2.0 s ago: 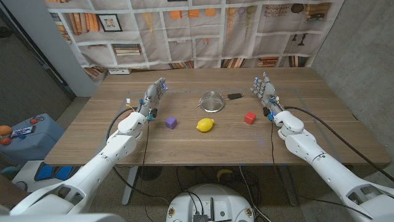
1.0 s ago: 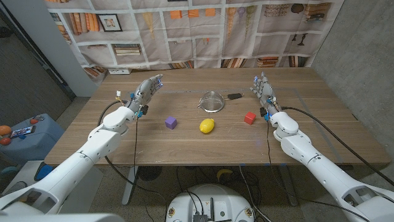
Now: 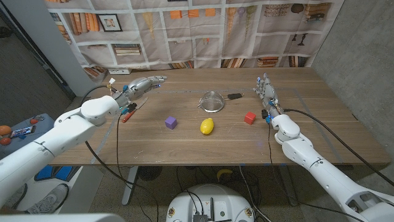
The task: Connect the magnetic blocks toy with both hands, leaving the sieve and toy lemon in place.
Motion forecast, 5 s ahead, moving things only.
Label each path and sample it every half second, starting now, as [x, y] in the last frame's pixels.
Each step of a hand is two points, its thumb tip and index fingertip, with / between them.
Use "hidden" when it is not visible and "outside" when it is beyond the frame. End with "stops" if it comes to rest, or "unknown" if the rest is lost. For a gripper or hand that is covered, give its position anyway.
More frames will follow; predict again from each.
left robot hand: [160, 85]/[166, 78] [164, 84]/[167, 79] [165, 90]/[167, 82] [163, 96]/[167, 87] [161, 104]/[169, 92] [161, 110]/[170, 97] [162, 116]/[172, 101] [163, 121]/[174, 105] [163, 124]/[174, 108] [164, 126]/[175, 111] [165, 128]/[174, 112]
right robot hand: [259, 78]/[265, 74] [259, 79]/[266, 74] [261, 78]/[268, 74] [263, 79]/[269, 75] [265, 80]/[271, 76] [266, 80]/[272, 76] [268, 80]/[273, 76] [269, 81]/[275, 77] stops

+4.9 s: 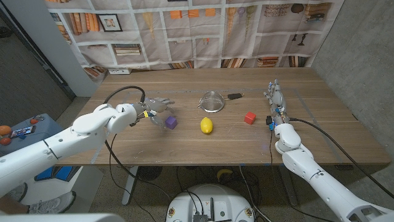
purple magnetic cube: [171, 123] [171, 123] [171, 123] [172, 122] [172, 122] [172, 122] [173, 119] [176, 114] [179, 109] [182, 104] [185, 101]
left robot hand: [164, 128]/[174, 112] [166, 128]/[174, 113] [167, 128]/[174, 114] [169, 128]/[175, 115] [171, 127]/[175, 115] [170, 127]/[174, 115] [172, 123]/[175, 112] [175, 118]/[177, 107] [178, 113]/[181, 103] [182, 109]/[184, 99] [185, 105]/[185, 95]
right robot hand: [270, 83]/[276, 80] [271, 84]/[276, 80] [271, 84]/[276, 81] [271, 84]/[277, 81] [272, 85]/[278, 83] [272, 86]/[278, 83] [272, 85]/[278, 82] [271, 83]/[276, 80] [269, 82]/[273, 79] [265, 81]/[267, 78] [262, 83]/[260, 80]

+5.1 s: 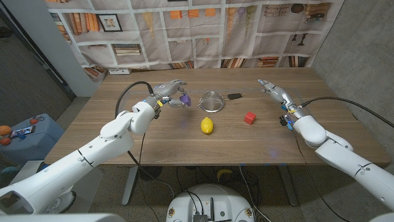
purple magnetic cube: [185, 101] [188, 97] [190, 95] [191, 93] [193, 91] [194, 89] [196, 88] [197, 89] [199, 89] [200, 90] [201, 91]
left robot hand: [186, 105]/[185, 94] [190, 101]/[186, 90] [192, 98]/[187, 88] [195, 95]/[188, 86] [197, 93]/[189, 85] [199, 91]/[190, 84] [200, 91]/[192, 84] [201, 90]/[193, 84] [202, 91]/[194, 84] [204, 92]/[195, 85] [204, 93]/[196, 87]
right robot hand: [262, 83]/[259, 80] [257, 84]/[255, 79] [254, 90]/[253, 81] [255, 97]/[252, 85] [258, 103]/[252, 89] [261, 108]/[252, 92] [262, 112]/[251, 95] [263, 114]/[249, 97] [263, 115]/[247, 101] [262, 116]/[245, 104] [260, 119]/[242, 107]

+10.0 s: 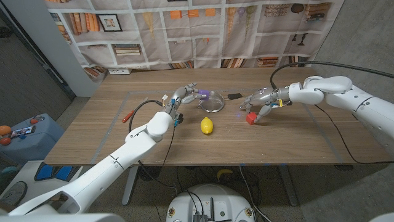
purple magnetic cube: [204, 95] [204, 94] [206, 94] [207, 93] [209, 92] [211, 91] [212, 89] [213, 86] [215, 86] [218, 86] [220, 86]
red magnetic cube: [252, 118] [252, 116] [252, 112] [251, 107] [250, 102] [249, 97] [249, 92] [250, 89] [248, 88] [246, 87] [243, 86]
left robot hand: [206, 96]/[198, 91] [207, 95]/[199, 90] [208, 94]/[201, 89] [210, 94]/[203, 89] [211, 93]/[204, 88] [213, 92]/[205, 86] [214, 89]/[207, 85] [215, 87]/[208, 83] [217, 86]/[210, 82] [219, 86]/[212, 82] [221, 86]/[214, 83]
right robot hand: [255, 121]/[248, 112] [255, 120]/[249, 110] [254, 115]/[251, 105] [252, 110]/[251, 101] [250, 104]/[252, 95] [249, 98]/[253, 91] [249, 93]/[254, 87] [250, 89]/[255, 84] [248, 88]/[254, 83] [246, 87]/[251, 82] [243, 86]/[248, 82]

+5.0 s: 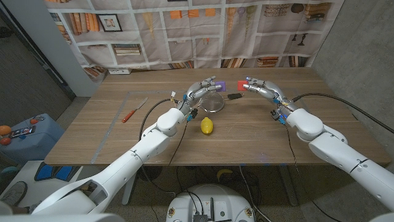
red magnetic cube: [243, 86] [239, 86] [236, 86] [235, 85] [235, 85] [235, 84] [234, 83] [234, 83] stops
right robot hand: [243, 86]/[248, 82] [240, 86]/[245, 82] [237, 86]/[242, 82] [236, 85]/[241, 81] [236, 84]/[241, 81] [236, 83]/[240, 80] [236, 83]/[240, 80] [235, 82]/[239, 79] stops

